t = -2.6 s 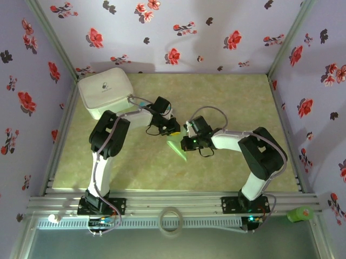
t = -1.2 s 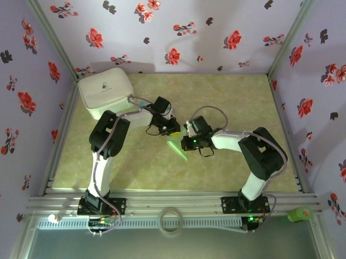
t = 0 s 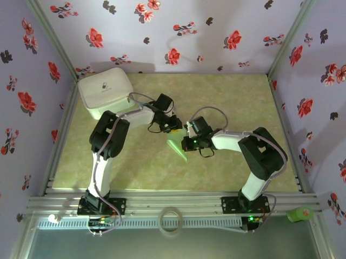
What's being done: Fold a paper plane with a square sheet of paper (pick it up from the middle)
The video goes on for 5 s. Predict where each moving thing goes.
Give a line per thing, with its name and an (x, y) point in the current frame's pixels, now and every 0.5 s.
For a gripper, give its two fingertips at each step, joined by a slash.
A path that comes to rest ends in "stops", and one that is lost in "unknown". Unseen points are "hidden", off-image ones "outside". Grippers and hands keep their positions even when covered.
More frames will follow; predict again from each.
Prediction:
robot's left gripper: (177, 130)/(181, 129) (174, 134)/(174, 134) (178, 141)/(178, 141) (177, 144)/(177, 144) stops
robot's right gripper: (183, 146)/(183, 146) (183, 146)/(183, 146) (183, 146)/(183, 146) (183, 146)/(183, 146) (183, 146)/(183, 146) (186, 138)/(192, 138) (178, 152)/(178, 152) (178, 152)/(178, 152) (180, 154)/(181, 154) (182, 157)/(183, 157) (187, 161)/(187, 161)

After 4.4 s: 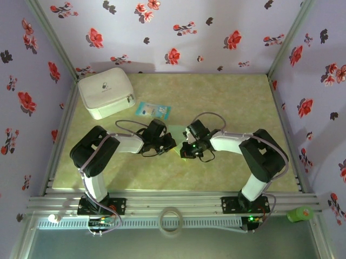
robot's left gripper: (175, 146)/(175, 145) (175, 146)/(176, 145) (175, 146)/(176, 145) (175, 145)/(176, 145) (175, 145)/(176, 145) (179, 145)/(179, 145) (173, 144)/(173, 144) (164, 139)/(165, 139) (175, 137)/(176, 137) (179, 145)/(179, 145) (179, 145)/(179, 145)

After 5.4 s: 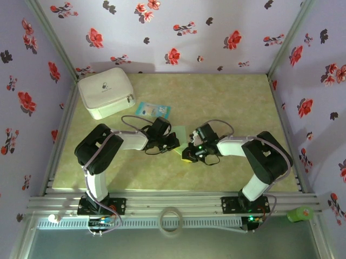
robot's left gripper: (179, 146)/(179, 145) (179, 145)/(179, 145) (179, 146)/(179, 146) (179, 146)/(179, 146) (175, 148)/(176, 148) (159, 145)/(165, 141) (159, 142)/(164, 137) (159, 144)/(164, 140) (161, 143)/(166, 138) (165, 139)/(168, 136) (168, 134)/(168, 134)
robot's right gripper: (182, 159)/(182, 159) (180, 154)/(181, 154) (183, 156)/(183, 157) (189, 162)/(190, 162) (191, 152)/(194, 154) (183, 146)/(187, 148) (180, 144)/(182, 145) (182, 142)/(182, 142) (182, 142)/(183, 142) (184, 141)/(184, 141) (186, 142)/(191, 144)

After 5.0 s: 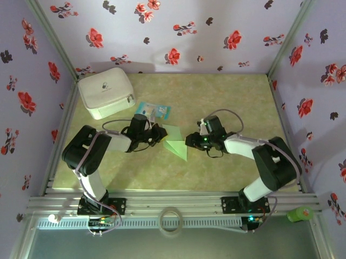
light green paper sheet: (174, 141) (174, 140) (172, 140) (172, 139) (172, 139) (171, 140) (171, 140) (169, 142) (167, 143) stops
robot's left gripper: (168, 134)/(168, 134) (169, 134)/(169, 134) (170, 134)/(171, 132) (171, 132)/(172, 131) (170, 133)/(173, 130) (169, 132)/(169, 131) (169, 132)/(169, 132) (166, 132)/(169, 128) (161, 130)/(165, 126) (161, 130)/(165, 127) (161, 132)/(164, 130)
robot's right gripper: (186, 142)/(190, 144) (185, 156)/(191, 151) (179, 153)/(184, 148) (180, 151)/(185, 148) (181, 150)/(183, 149) (180, 151)/(182, 150) (181, 152)/(183, 151) (181, 153)/(181, 153) (179, 153)/(179, 153) (175, 152)/(175, 152) (174, 152)/(174, 152)

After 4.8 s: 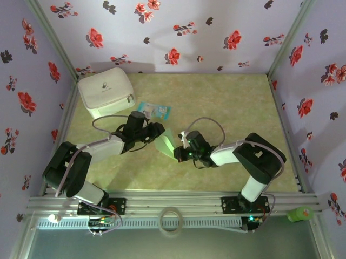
robot's left gripper: (161, 132)/(164, 129) (162, 133)/(163, 132) (166, 136)/(166, 136) (171, 137)/(171, 137) stops
robot's right gripper: (174, 153)/(174, 153) (174, 152)/(174, 152) (175, 152)/(175, 152) (175, 152)/(175, 152) (175, 152)/(175, 152) (175, 152)/(175, 152) (175, 152)/(175, 152) (175, 152)/(175, 152) (176, 156)/(177, 156) (176, 158)/(177, 158) (177, 159)/(178, 160)

